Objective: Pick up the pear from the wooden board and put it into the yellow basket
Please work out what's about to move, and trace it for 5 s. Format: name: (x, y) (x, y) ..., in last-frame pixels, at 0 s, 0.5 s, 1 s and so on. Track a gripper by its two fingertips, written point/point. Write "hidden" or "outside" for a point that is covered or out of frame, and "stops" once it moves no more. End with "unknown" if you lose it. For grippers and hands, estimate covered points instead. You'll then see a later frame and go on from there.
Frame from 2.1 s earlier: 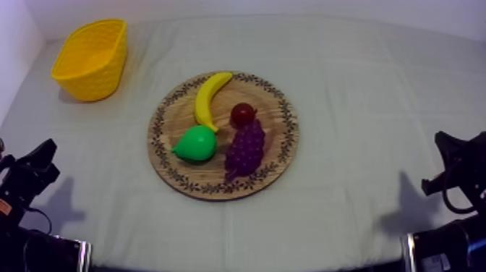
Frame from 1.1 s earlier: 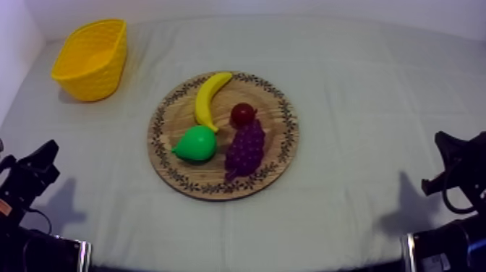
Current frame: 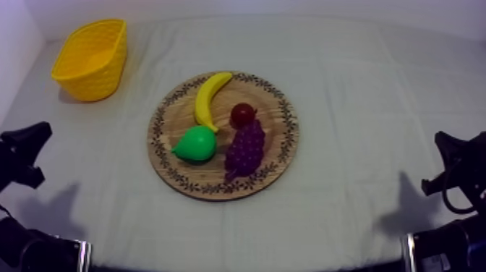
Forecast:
robot's left gripper: (50, 130)/(50, 130) (30, 67)/(30, 67) (76, 34)/(76, 34) (134, 54)/(134, 54) (169, 65)/(170, 65) (188, 82)/(188, 82) (190, 82)/(191, 82) (177, 79)/(182, 100) (170, 85)/(178, 120) (173, 104)/(183, 147) (180, 123)/(190, 164)

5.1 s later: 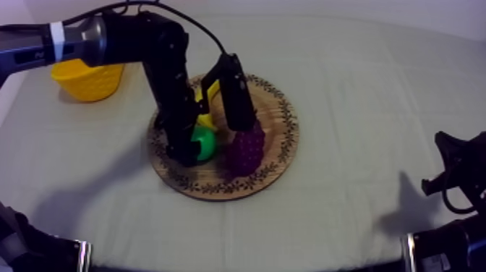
green pear: (196, 144) (196, 144) (194, 146) (192, 146) (196, 119) (195, 81) (178, 56) (151, 38) (124, 21) (88, 6) (74, 13)
robot's left gripper: (181, 126)/(190, 167) (189, 136)/(197, 175) (190, 142)/(201, 173) (187, 141)/(198, 168) (189, 120)/(202, 149) (185, 74)/(202, 108) (172, 70)/(202, 93) (156, 59)/(194, 63) (113, 29)/(145, 28) (76, 13)/(103, 8) (61, 16)/(87, 10)

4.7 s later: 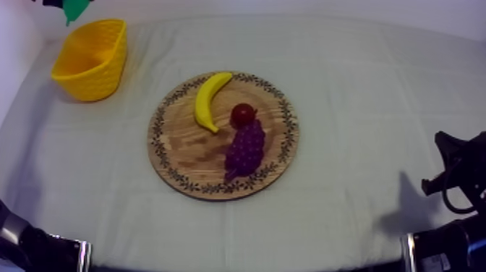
green pear: (75, 5) (73, 18) (77, 40) (84, 53) (93, 59) (101, 62) (95, 62) (95, 60) (104, 55) stops
robot's left gripper: (66, 12)/(92, 6) (62, 25)/(87, 19) (70, 48)/(94, 43) (77, 62)/(100, 58) (80, 63)/(103, 60) (74, 65)/(105, 61) (68, 64)/(103, 58) (60, 55)/(96, 49) (48, 51)/(86, 44) (39, 56)/(75, 48) (26, 69)/(59, 61)

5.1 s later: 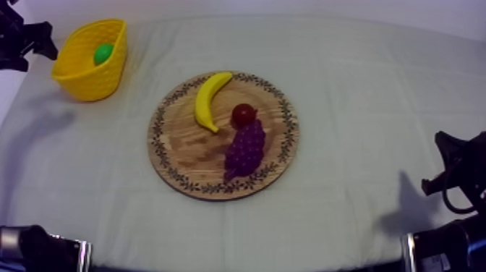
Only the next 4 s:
robot's left gripper: (24, 72)/(56, 64) (20, 86)/(47, 79) (21, 103)/(45, 99) (13, 99)/(32, 98) (22, 119)/(31, 118) (26, 134)/(26, 134) (35, 146)/(35, 146) (40, 149)/(40, 149) (39, 145)/(39, 145)

